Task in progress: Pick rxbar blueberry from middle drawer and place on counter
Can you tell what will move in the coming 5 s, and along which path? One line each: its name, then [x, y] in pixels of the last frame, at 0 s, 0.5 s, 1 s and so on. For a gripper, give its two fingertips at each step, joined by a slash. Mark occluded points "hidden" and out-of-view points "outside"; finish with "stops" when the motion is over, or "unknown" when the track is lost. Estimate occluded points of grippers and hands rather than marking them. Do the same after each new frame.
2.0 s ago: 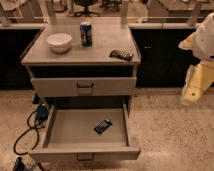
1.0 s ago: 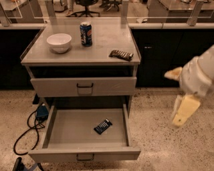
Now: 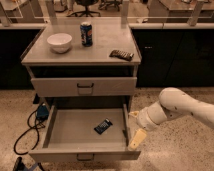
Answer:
robot gripper: [131, 148]/[129, 114] [128, 144]/[125, 110] [119, 132]/[111, 100] [116, 126]/[108, 95] [107, 131]/[101, 101] [93, 142]/[92, 111] [88, 145]/[89, 114] [88, 142]/[90, 111] [92, 130]/[95, 103] [92, 133]/[95, 105] [92, 140]/[95, 114]

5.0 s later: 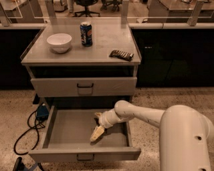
blue rxbar snack bar: [103, 126] [103, 126] [103, 126] [103, 126] [103, 126] [103, 126] [103, 126] [102, 125] [102, 125] [101, 124] [97, 122]
robot gripper: [92, 140]/[95, 114] [92, 142]/[96, 117] [92, 145]/[98, 120] [95, 138]/[103, 114] [95, 139]/[103, 115] [96, 140]/[105, 117] [97, 138]/[105, 118] [98, 133]/[104, 119] [98, 131]/[103, 120] [96, 128]/[100, 121] [91, 124]/[93, 120]

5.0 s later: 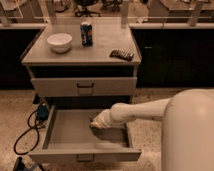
blue rxbar snack bar: [97, 122] [98, 112] [98, 108] [101, 97] [105, 83] [88, 60] [89, 53] [97, 42] [109, 24] [117, 17] [115, 21]
robot gripper: [91, 124]/[93, 120] [91, 113]/[94, 109] [92, 109]/[94, 106] [94, 98]/[97, 95] [97, 85]/[100, 82] [80, 62]/[83, 58] [81, 54]/[83, 50] [87, 42]/[91, 38] [99, 22]/[102, 19] [107, 14]/[110, 11] [106, 18]/[109, 15]

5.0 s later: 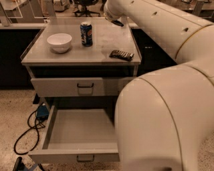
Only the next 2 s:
blue rxbar snack bar: [115, 21] [111, 35] [110, 42] [108, 44] [107, 47]
robot gripper: [106, 18]/[109, 15] [105, 32]/[108, 29] [103, 38]/[108, 34] [102, 41]/[110, 34] [100, 43]/[112, 34]

